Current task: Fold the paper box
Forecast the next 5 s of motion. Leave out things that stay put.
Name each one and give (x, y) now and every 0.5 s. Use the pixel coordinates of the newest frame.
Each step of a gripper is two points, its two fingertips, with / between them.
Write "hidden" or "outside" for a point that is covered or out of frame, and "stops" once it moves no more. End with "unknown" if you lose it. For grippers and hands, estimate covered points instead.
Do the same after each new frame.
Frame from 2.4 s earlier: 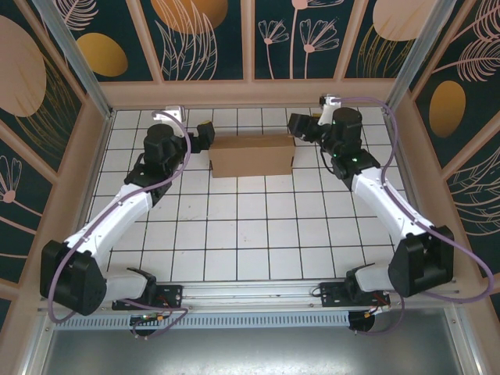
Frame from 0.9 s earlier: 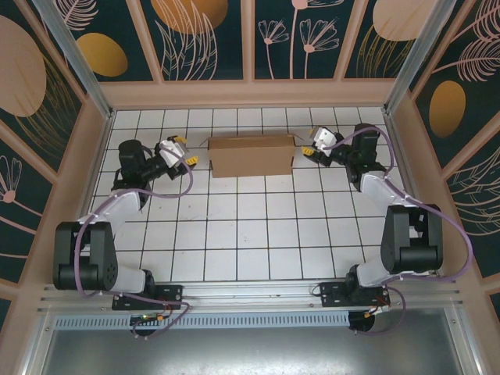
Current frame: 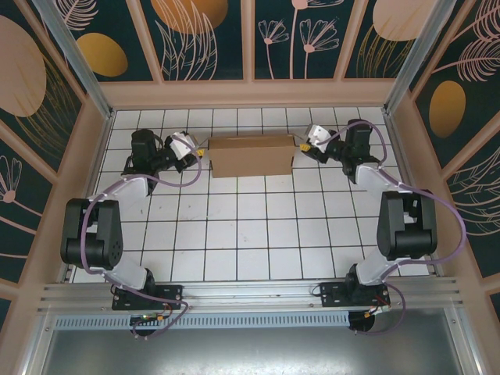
brown cardboard box: (252, 155) (252, 155) (252, 155) (249, 151) (245, 146) (244, 145) (246, 149) stops
robot's left gripper: (197, 139)/(203, 150) (198, 139)/(202, 144) (203, 142)/(205, 145) (203, 136)/(203, 136) (202, 133)/(202, 133) (202, 131)/(202, 131) (202, 135)/(203, 135) stops
robot's right gripper: (300, 144)/(306, 134) (297, 141)/(299, 137) (297, 139)/(297, 137) (297, 136)/(297, 136) (292, 130)/(292, 130) (289, 126)/(289, 126) (288, 134)/(288, 134) stops

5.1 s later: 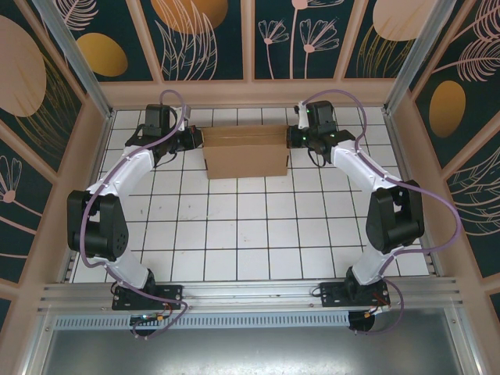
brown cardboard box: (246, 152) (246, 152) (246, 152) (246, 154) (247, 158) (248, 159) stops
robot's left gripper: (200, 137)/(201, 137) (202, 137)/(202, 137) (201, 137)/(201, 137) (203, 140)/(204, 140) (205, 145)/(205, 145) (206, 146)/(207, 146) (209, 147)/(210, 147) (209, 147)/(210, 147) (209, 147)/(210, 147) (210, 147)/(210, 147) (206, 155)/(213, 155)
robot's right gripper: (289, 135)/(289, 135) (288, 135)/(288, 135) (288, 136)/(289, 136) (288, 138)/(288, 138) (290, 144)/(290, 144) (286, 146)/(293, 146) (291, 145)/(304, 147) (300, 130)/(308, 135) (291, 137)/(298, 142) (293, 141)/(297, 143) (292, 141)/(297, 144)

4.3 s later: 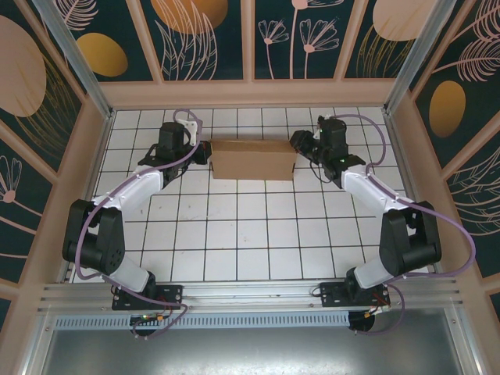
robot's left gripper: (210, 147)/(210, 147) (207, 151)/(214, 151) (206, 158)/(214, 157) (206, 158)/(216, 157) (199, 147)/(209, 144) (205, 147)/(212, 143) (206, 152)/(211, 150) (202, 156)/(211, 152) (206, 156)/(211, 154) (207, 151)/(211, 150) (208, 140)/(211, 138)
robot's right gripper: (293, 138)/(297, 141) (293, 141)/(297, 143) (292, 141)/(297, 144) (292, 138)/(297, 142) (292, 138)/(297, 142) (291, 138)/(297, 142) (291, 140)/(297, 143) (291, 141)/(299, 144) (290, 143)/(295, 145) (290, 148)/(293, 149) (289, 139)/(292, 140)

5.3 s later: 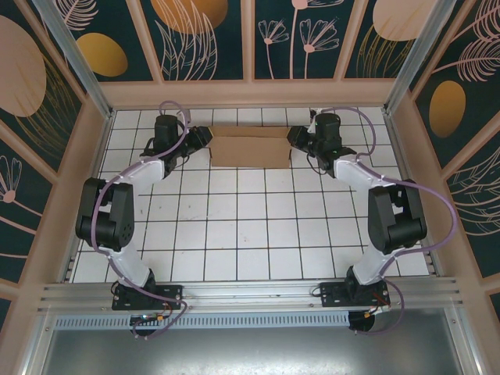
brown cardboard box: (250, 147) (249, 151) (250, 167) (251, 168) (251, 165) stops
robot's left gripper: (208, 135)/(212, 133) (206, 144)/(210, 142) (204, 179)/(211, 176) (203, 183)/(213, 179) (210, 177)/(216, 174) (205, 173)/(219, 166) (153, 141)/(178, 133) (132, 177)/(160, 172) (135, 171)/(163, 168) stops
robot's right gripper: (289, 133)/(292, 134) (288, 143)/(292, 144) (284, 178)/(291, 179) (285, 180)/(295, 183) (285, 168)/(290, 170) (284, 160)/(293, 164) (312, 135)/(337, 141) (330, 165)/(358, 168) (340, 165)/(366, 169) stops

